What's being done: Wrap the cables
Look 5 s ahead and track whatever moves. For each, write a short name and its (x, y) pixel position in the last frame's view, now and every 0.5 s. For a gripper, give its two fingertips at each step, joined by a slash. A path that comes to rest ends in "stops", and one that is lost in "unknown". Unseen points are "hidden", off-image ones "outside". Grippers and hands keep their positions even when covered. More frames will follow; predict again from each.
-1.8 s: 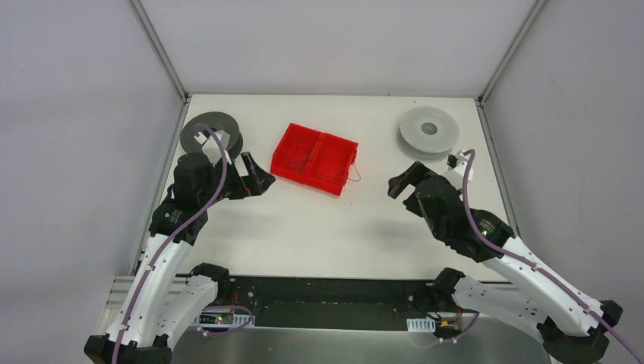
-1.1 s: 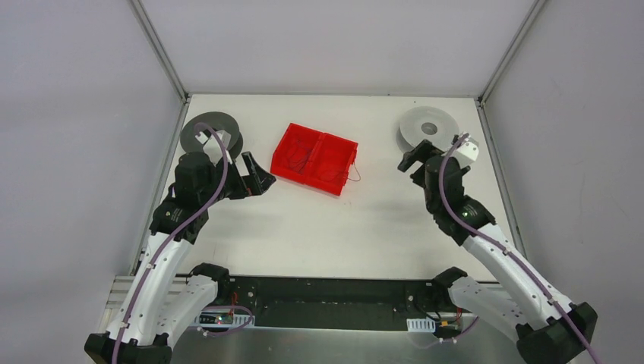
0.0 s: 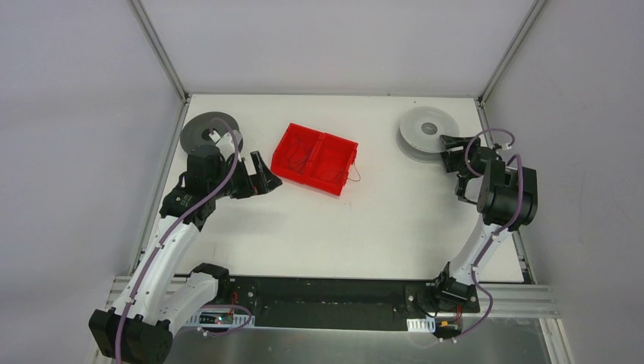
white spool: (428, 133) (434, 135) (430, 153) (414, 192) (404, 210) (400, 212) (381, 214) (298, 172) (274, 184) (264, 188) (264, 185)
robot's left gripper: (259, 184)/(281, 180) (262, 185)/(282, 182) (264, 186)/(282, 185) (284, 193)/(302, 201) (357, 209)/(366, 231) (377, 212)/(379, 219) (362, 215)/(362, 215) (278, 179)/(278, 179) (251, 191)/(251, 191) (240, 190)/(240, 190) (242, 190)/(242, 190)
robot's right gripper: (443, 135)/(444, 149) (450, 132)/(450, 132) (455, 138)/(455, 138) (435, 192)/(435, 192) (424, 200)/(424, 200) (423, 201)/(423, 201) (420, 182)/(424, 198) (424, 158)/(430, 167) (362, 171)/(375, 175) (345, 179)/(354, 170) (346, 178)/(352, 170)

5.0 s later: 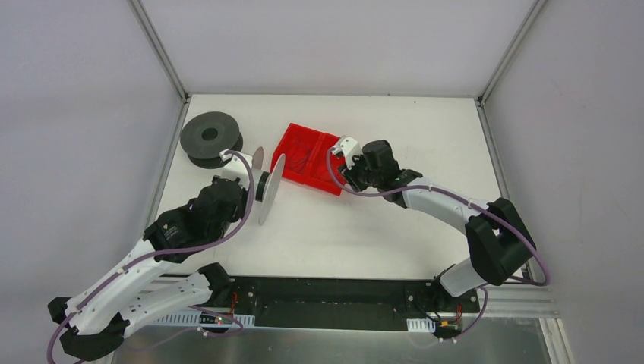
white spool: (264, 185) (263, 184) (263, 184) (263, 185) (263, 186) (265, 187) (265, 187) (268, 189) (270, 192) (278, 200) (286, 207)
thin red cable: (337, 173) (338, 170) (348, 157) (367, 148) (372, 180) (368, 212) (368, 213) (368, 213) (368, 213) (364, 210) (360, 206)
robot's left gripper: (242, 190)/(242, 190) (241, 189)/(241, 189) (242, 189)/(242, 189) (242, 189)/(242, 189) (241, 190)/(242, 190) (244, 191)/(244, 191) (244, 191)/(244, 191) (247, 192)/(247, 192) (248, 193)/(248, 193) (252, 195)/(252, 195) (267, 204)/(267, 204)
robot's right gripper: (346, 178)/(352, 171) (352, 174)/(352, 174) (369, 150)/(369, 150) (395, 109)/(395, 109) (391, 167)/(392, 167) (412, 170)/(417, 171) (399, 194)/(405, 200) (402, 205)/(410, 212) (399, 207)/(407, 213) (403, 211)/(404, 212) (374, 167)/(374, 167)

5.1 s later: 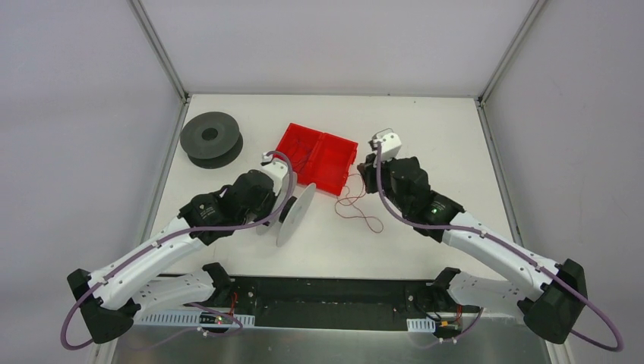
white spool: (288, 209) (291, 213) (292, 212) (293, 209) (293, 203) (294, 198) (295, 196) (295, 196) (297, 194) (297, 196) (302, 202)
thin red cable: (356, 202) (355, 200) (348, 201) (344, 203) (340, 206) (336, 208) (335, 207) (337, 206) (344, 196) (358, 186) (361, 186)
robot's left gripper: (270, 205)/(270, 205) (275, 200)/(278, 202) (275, 200)/(282, 203) (286, 186)/(298, 195) (306, 176)/(318, 188) (322, 178)/(323, 178) (325, 175)/(325, 175) (323, 174)/(324, 174) (287, 179)/(301, 184) (275, 185)/(287, 188) (281, 195)/(282, 196)
robot's right gripper: (360, 165)/(360, 165) (328, 158)/(328, 158) (311, 163)/(311, 163) (315, 170)/(315, 170) (315, 167)/(315, 167) (312, 170)/(314, 168) (322, 197)/(329, 185) (320, 183)/(320, 183) (356, 172)/(356, 172) (377, 176)/(377, 176) (383, 176)/(383, 176)

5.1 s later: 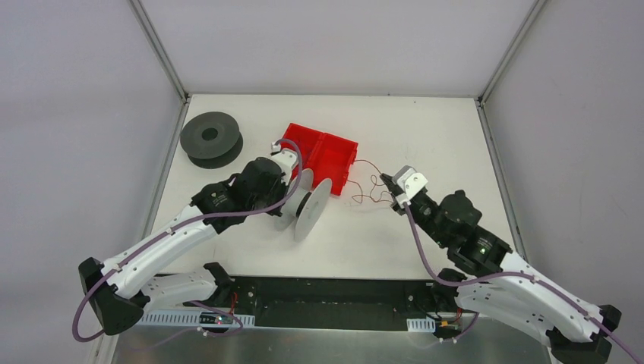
white spool: (304, 204) (309, 216) (309, 216) (309, 216) (309, 216) (308, 217) (306, 219) (305, 220) (304, 221) (303, 222) (300, 225)
thin red cable: (362, 186) (352, 190) (347, 192) (343, 193) (340, 193) (339, 192) (338, 192) (338, 192) (337, 191) (336, 192) (333, 195)
robot's left gripper: (285, 199)/(285, 199) (291, 207)/(291, 207) (290, 204)/(296, 209) (290, 202)/(300, 208) (292, 200)/(302, 205) (296, 197)/(305, 202) (296, 196)/(305, 200) (297, 197)/(304, 200) (298, 197)/(304, 200) (302, 200)/(302, 200) (300, 202)/(300, 202)
robot's right gripper: (381, 175)/(381, 175) (354, 177)/(354, 177) (339, 180)/(339, 180) (331, 186)/(331, 186) (328, 191)/(328, 191) (325, 193)/(325, 193) (324, 195)/(324, 195) (321, 196)/(321, 196) (320, 196)/(320, 196) (320, 193)/(320, 193) (321, 196)/(321, 189)

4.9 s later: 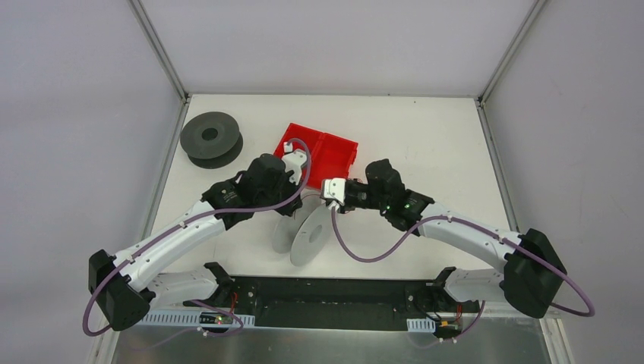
white spool: (302, 226) (283, 216) (276, 214) (270, 212) (264, 209) (258, 206) (265, 211) (270, 215) (275, 222) (280, 229) (276, 222)
thin red cable: (334, 194) (321, 204) (306, 205) (302, 200) (315, 188) (327, 176) (333, 183) (330, 196) (322, 205) (319, 207) (313, 205)
robot's left gripper: (302, 202)/(302, 202) (277, 195)/(277, 195) (262, 193)/(262, 193) (261, 193)/(261, 193) (254, 190)/(254, 190) (242, 183)/(242, 183) (249, 187)/(249, 187) (258, 191)/(259, 191) (266, 198)/(266, 198) (271, 205)/(271, 205) (260, 196)/(261, 196)
robot's right gripper: (320, 196)/(320, 190) (331, 201)/(335, 188) (320, 212)/(325, 198) (306, 221)/(311, 207) (310, 207)/(310, 206) (366, 179)/(366, 179) (389, 182)/(402, 182) (392, 182)/(408, 183) (354, 218)/(370, 206) (320, 231)/(326, 211) (307, 235)/(311, 214)

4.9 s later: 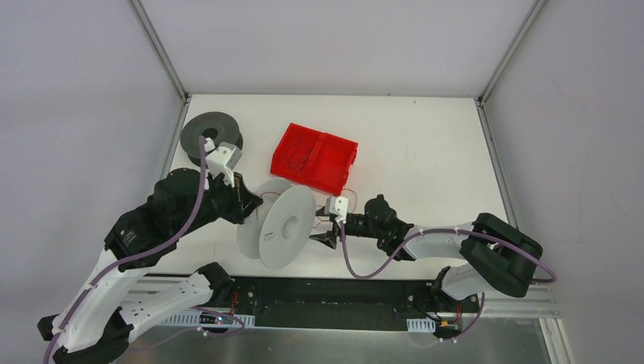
white spool: (277, 223) (271, 216) (269, 200) (267, 185) (270, 190) (269, 207) (278, 219) (274, 223) (271, 226) stops
thin red cable: (315, 205) (300, 208) (290, 215) (280, 222) (276, 222) (279, 221) (295, 208) (304, 204) (313, 201) (306, 202) (277, 215)
robot's left gripper: (263, 198)/(263, 198) (253, 193)/(254, 193) (250, 184)/(250, 185) (241, 168)/(241, 168) (254, 172)/(255, 172) (257, 186)/(257, 186) (272, 197)/(272, 197) (267, 202)/(268, 202) (262, 206)/(262, 206) stops
robot's right gripper: (308, 234)/(312, 214) (305, 228)/(309, 209) (292, 229)/(292, 223) (289, 254)/(290, 252) (278, 261)/(278, 261) (299, 223)/(299, 223) (313, 197)/(313, 197) (327, 185)/(329, 184) (344, 190)/(350, 188) (359, 199)/(371, 196) (358, 205)/(369, 205)

